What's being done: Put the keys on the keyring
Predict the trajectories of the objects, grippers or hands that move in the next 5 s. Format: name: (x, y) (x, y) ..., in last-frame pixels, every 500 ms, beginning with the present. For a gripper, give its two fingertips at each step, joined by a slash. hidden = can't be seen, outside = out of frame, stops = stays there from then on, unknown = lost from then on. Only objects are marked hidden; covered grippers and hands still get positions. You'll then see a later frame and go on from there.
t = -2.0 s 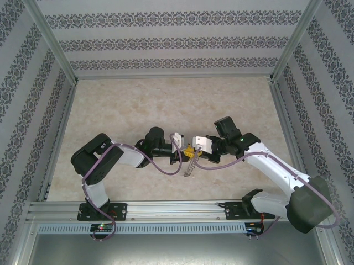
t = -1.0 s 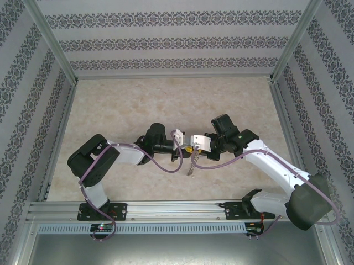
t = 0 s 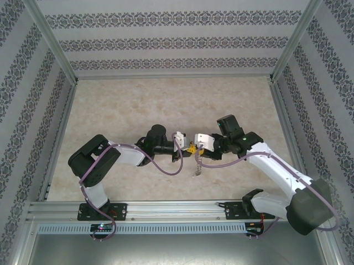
large metal keyring with small rings: (198, 158) (192, 153) (180, 154) (169, 155) (166, 156) (166, 157) (167, 157) (171, 153) (178, 150) (182, 149) (183, 147)
key with yellow tag: hidden (202, 147) hidden hidden (204, 147) (204, 147) (202, 147) (199, 143) (191, 140) (185, 141) (186, 140)
key with red tag: hidden (196, 146) (183, 145) (170, 144) (166, 144) (166, 144) (166, 145) hidden hidden hidden hidden
robot's left gripper: (196, 150)/(196, 151) (191, 146)/(191, 147) (169, 141)/(169, 141) (163, 147)/(163, 147) (164, 149)/(164, 149) (164, 149)/(164, 149) (164, 150)/(165, 150) (167, 144)/(168, 144) (176, 141)/(176, 142) (180, 140)/(180, 140) (181, 139)/(181, 139)
robot's right gripper: (200, 152)/(200, 148) (206, 143)/(210, 136) (205, 138)/(209, 134) (199, 149)/(202, 146) (198, 147)/(200, 144) (198, 145)/(200, 143) (200, 144)/(200, 144) (200, 140)/(200, 140) (190, 142)/(190, 142) (184, 142)/(184, 142) (185, 140)/(185, 140)

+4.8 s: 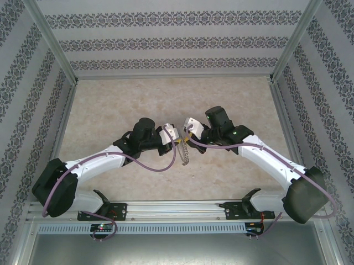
key with yellow tag: (185, 140) (186, 140) (187, 139) (188, 139) (187, 139) (180, 148) (178, 156) stops
robot's right gripper: (186, 141)/(186, 141) (184, 138)/(184, 138) (185, 138)/(185, 138) (187, 138)/(187, 137) (185, 139)/(186, 139) (188, 137)/(190, 135) (197, 135)/(199, 132) (190, 141)/(191, 135) (184, 143)/(184, 136) (182, 145)/(182, 139) (181, 144)/(181, 144)

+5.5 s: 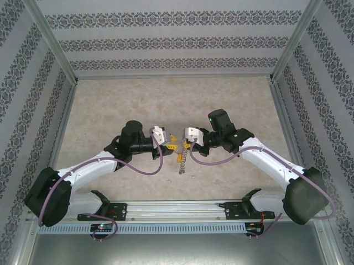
large metal keyring with small rings: (183, 155) (185, 154) (186, 154) (187, 153) (187, 152) (188, 151) (190, 153) (190, 154) (191, 152) (191, 150) (192, 149)
robot's left gripper: (177, 141)/(178, 146) (181, 145)/(182, 151) (184, 144)/(185, 147) (186, 144)/(186, 145) (187, 141)/(187, 142) (188, 142)/(188, 142) (189, 140)/(189, 145) (188, 142)/(188, 145) (190, 142)/(190, 143) (192, 139)/(192, 139) (192, 139)/(192, 142)
robot's right gripper: (184, 146)/(184, 146) (186, 146)/(186, 146) (185, 145)/(185, 145) (188, 144)/(188, 141) (192, 145)/(192, 140) (190, 145)/(190, 143) (191, 144)/(191, 144) (191, 145)/(191, 145) (192, 144)/(192, 144) stops

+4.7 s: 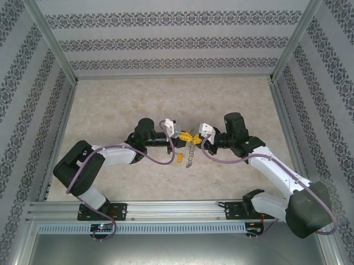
robot's left gripper: (192, 139)/(192, 139) (191, 141)/(191, 145) (190, 142)/(190, 147) (191, 141)/(191, 145) (189, 142)/(189, 148) (192, 142)/(192, 146) (192, 144)/(192, 144) (193, 142)/(193, 142) (193, 143)/(193, 143) (193, 142)/(193, 143) (190, 143)/(190, 148)

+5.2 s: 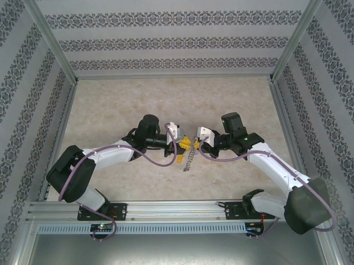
large metal keyring with small rings: (191, 153) (192, 153) (192, 153) (187, 148) (181, 143) (161, 134) (153, 135) (153, 136) (153, 137) (152, 139) (150, 139)
key with red tag: (196, 151) (190, 150) (189, 150) (187, 144) (185, 138) hidden hidden hidden hidden (146, 140) (147, 137)
robot's left gripper: (190, 144)/(190, 148) (192, 143)/(192, 146) (193, 145)/(193, 145) (191, 142)/(191, 142) (185, 136)/(185, 136) (156, 122)/(156, 122) (146, 127)/(146, 127) (145, 129)/(146, 129) stops
robot's right gripper: (194, 146)/(194, 146) (194, 146)/(194, 146) (194, 146)/(194, 146) (195, 145)/(196, 139) (196, 145)/(198, 137) (190, 151)/(193, 144) (182, 150)/(187, 149) (182, 156)/(188, 156) (183, 157)/(187, 156) (180, 158)/(182, 157) (181, 157)/(181, 157)

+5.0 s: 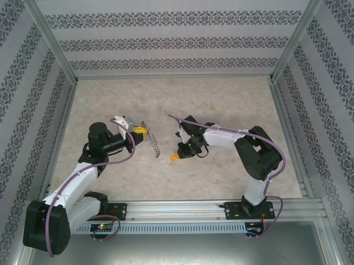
large metal keyring with small rings: (150, 139) (159, 146) (163, 147) (160, 145) (158, 145) (159, 145) (161, 144) (161, 144) (160, 146) (166, 149) (173, 150)
key with yellow tag: (175, 156) (182, 152) (189, 153) (193, 157) (193, 158) (192, 157) (192, 157) (192, 157) (189, 154) (181, 148) (176, 145)
key with red tag: (147, 137) hidden (169, 139) (167, 141) (160, 143) (152, 145) hidden hidden (163, 140) (174, 147) hidden
robot's left gripper: (147, 131)/(147, 131) (156, 138)/(156, 138) (164, 139)/(164, 140) (161, 136)/(161, 137) (155, 135)/(155, 135) (155, 135)/(155, 136) (155, 135)/(155, 136) (155, 135)/(155, 136) (158, 138)/(158, 139) (165, 140)/(165, 140) (171, 140)/(171, 140)
robot's right gripper: (181, 157)/(181, 157) (186, 149)/(186, 149) (193, 148)/(193, 147) (200, 156)/(200, 156) (192, 153)/(194, 150) (194, 151)/(197, 147) (193, 154)/(195, 151) (193, 153)/(193, 153) (191, 151)/(191, 151) (184, 144)/(184, 144) (176, 142)/(176, 142)

